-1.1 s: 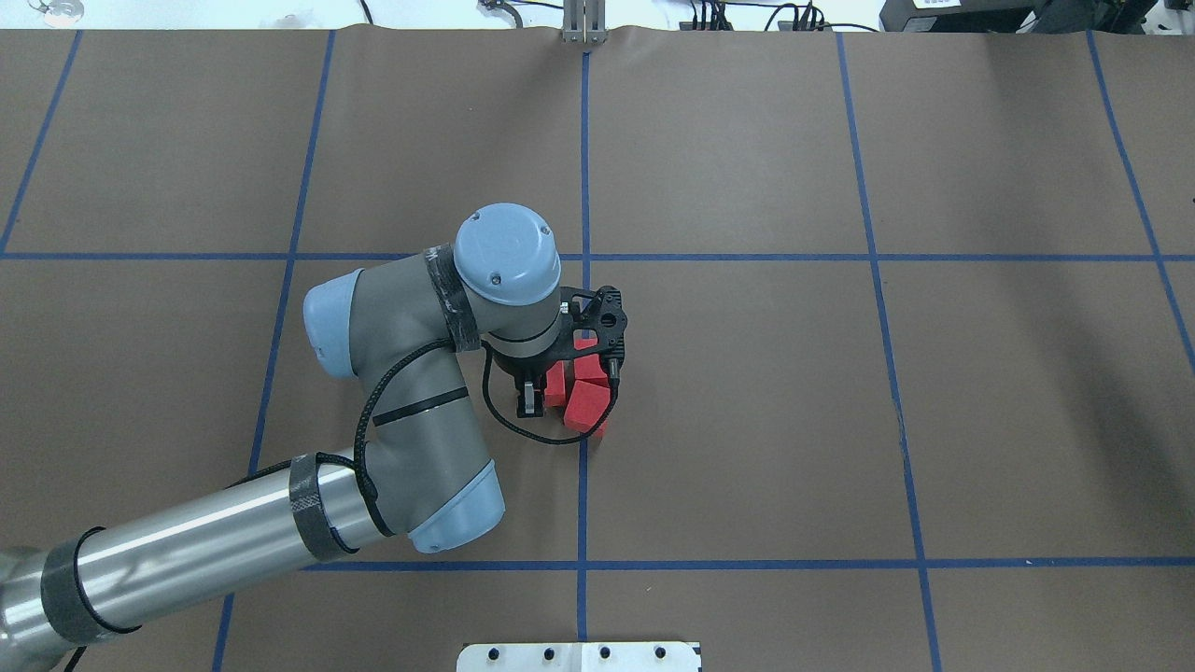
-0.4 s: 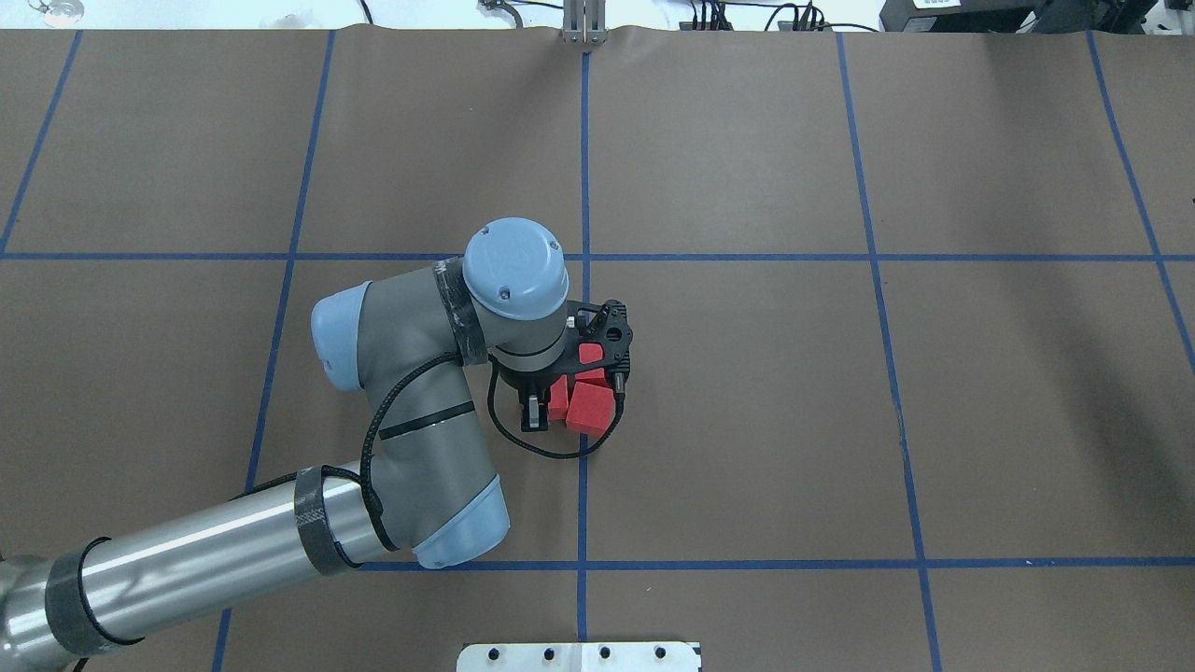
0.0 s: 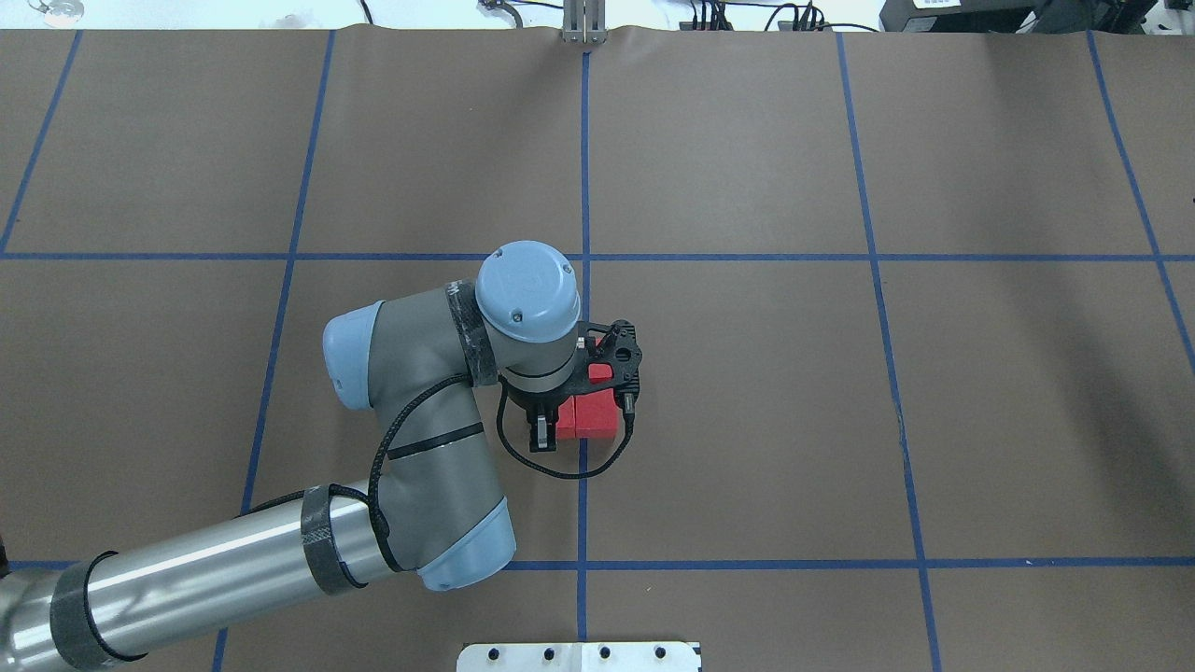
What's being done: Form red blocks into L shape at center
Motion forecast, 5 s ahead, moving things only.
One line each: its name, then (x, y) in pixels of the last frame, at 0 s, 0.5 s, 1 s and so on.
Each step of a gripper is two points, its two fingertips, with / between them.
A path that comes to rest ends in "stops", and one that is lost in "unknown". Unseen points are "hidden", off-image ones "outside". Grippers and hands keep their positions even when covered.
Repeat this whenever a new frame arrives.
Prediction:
red cube: (555, 414) (541, 388) (536, 374) (542, 362) stops
robot's left gripper: (546, 395)/(546, 434) (531, 369)/(532, 408) (528, 354)/(528, 392) (533, 341)/(533, 380) (534, 339)/(535, 378) (540, 341)/(540, 379) (542, 338)/(542, 381) (547, 331)/(547, 379) (525, 257)/(529, 326) (402, 158)/(417, 225) (217, 181)/(264, 232)

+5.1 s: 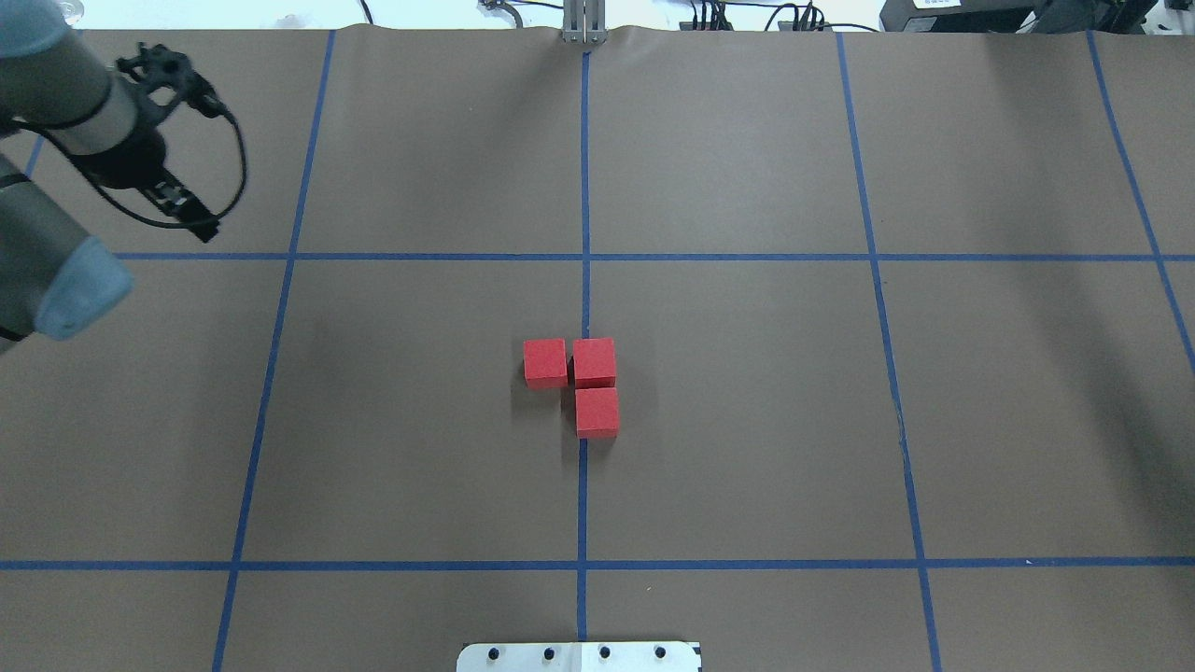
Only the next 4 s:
robot's left gripper: (162, 191)/(215, 236) outside outside outside outside outside stops

